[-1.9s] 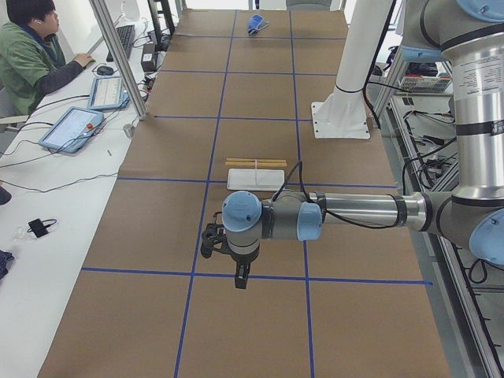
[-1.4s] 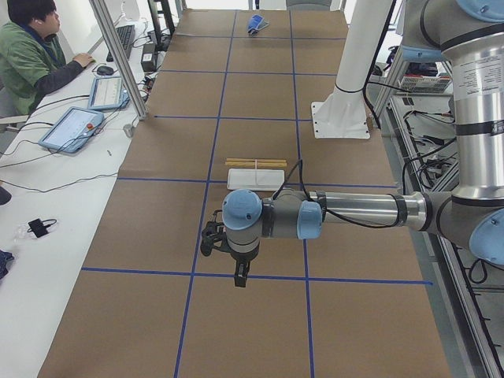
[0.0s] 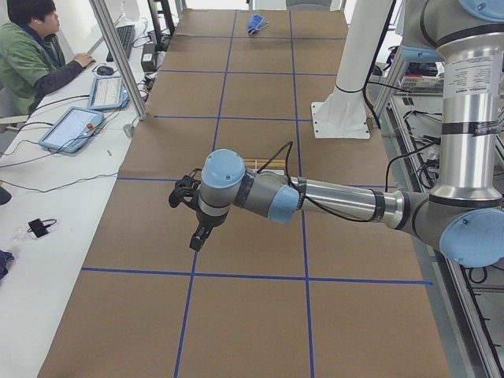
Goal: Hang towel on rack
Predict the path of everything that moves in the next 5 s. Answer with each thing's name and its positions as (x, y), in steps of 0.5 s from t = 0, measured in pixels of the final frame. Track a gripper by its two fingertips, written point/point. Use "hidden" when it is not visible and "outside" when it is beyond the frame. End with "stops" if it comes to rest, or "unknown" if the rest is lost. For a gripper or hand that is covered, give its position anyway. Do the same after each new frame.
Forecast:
blue towel: (257, 24) (257, 24) (257, 24) (257, 24) (257, 24) (257, 24) (256, 24) (255, 24) (253, 24) (244, 26) (231, 30)
robot's left gripper: (199, 246)/(214, 221) (193, 242)/(210, 218) (193, 241)/(210, 217) (193, 241)/(210, 218) (194, 241)/(210, 218) (194, 242)/(211, 218) (194, 241)/(210, 218) (193, 241)/(210, 217) (193, 240)/(210, 217) (194, 240)/(210, 216) (196, 220)/(206, 194)
robot's right gripper: (249, 4)/outside (252, 13)/(248, 7) (254, 25)/(250, 18) (254, 31)/(249, 23) (254, 32)/(248, 23) (254, 34)/(249, 25) (256, 34)/(251, 26) (254, 31)/(253, 30) (248, 25)/(248, 25) (236, 12)/(236, 12) (223, 15)/(223, 15)

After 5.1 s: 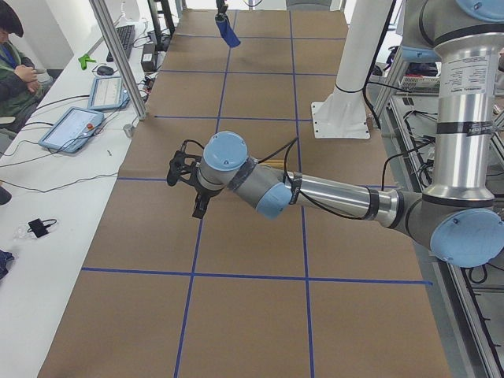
blue towel: (228, 31) (231, 56) (239, 71) (247, 86) (251, 94) hidden hidden hidden hidden hidden (241, 107)
robot's left gripper: (197, 211)/(205, 184) (198, 172)/(201, 145) (204, 141)/(200, 116) (217, 116)/(209, 94) (232, 109)/(223, 89) (237, 99)/(228, 82) (240, 98)/(231, 81) (244, 98)/(235, 82) (240, 92)/(237, 87) stops
robot's right gripper: (221, 19)/(221, 19) (224, 41)/(223, 41) (236, 66)/(235, 66) (248, 80)/(248, 80) (248, 83)/(248, 83) (246, 82)/(246, 82) (245, 80)/(244, 80) (243, 79)/(243, 79) (243, 79)/(242, 78) (243, 79)/(242, 79) (247, 78)/(239, 70)

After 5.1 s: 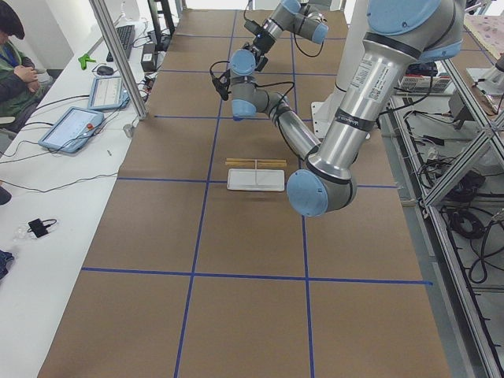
blue towel: (241, 107) (236, 120) (231, 134) (230, 144) (230, 150) (231, 155) hidden hidden hidden (238, 165) (238, 165)
robot's left gripper: (238, 89)/(238, 88) (234, 96)/(234, 95) (234, 110)/(234, 110) (238, 128)/(238, 127) (243, 142)/(243, 142) (234, 156)/(234, 156) (229, 169)/(230, 168) (226, 180)/(228, 164) (217, 188)/(221, 165) (198, 214)/(206, 191) (193, 256)/(204, 230)
robot's right gripper: (246, 77)/(237, 68) (233, 63)/(225, 56) (224, 53)/(218, 47) (221, 46)/(217, 39) (222, 41)/(218, 34) (222, 41)/(218, 34) (222, 41)/(218, 34) (222, 42)/(218, 34) (219, 38)/(216, 30) (218, 26)/(214, 17) (229, 15)/(226, 6)

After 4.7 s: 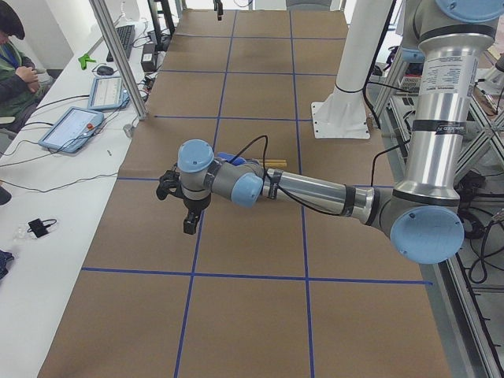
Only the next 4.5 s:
robot's left gripper: (193, 231)/(203, 208) (198, 272)/(208, 244) (211, 286)/(219, 257) (223, 285)/(229, 256) (226, 277)/(233, 248) stops
robot's right gripper: (221, 21)/(217, 12) (233, 11)/(231, 3) (245, 6)/outside (253, 5)/outside (258, 4)/outside stops

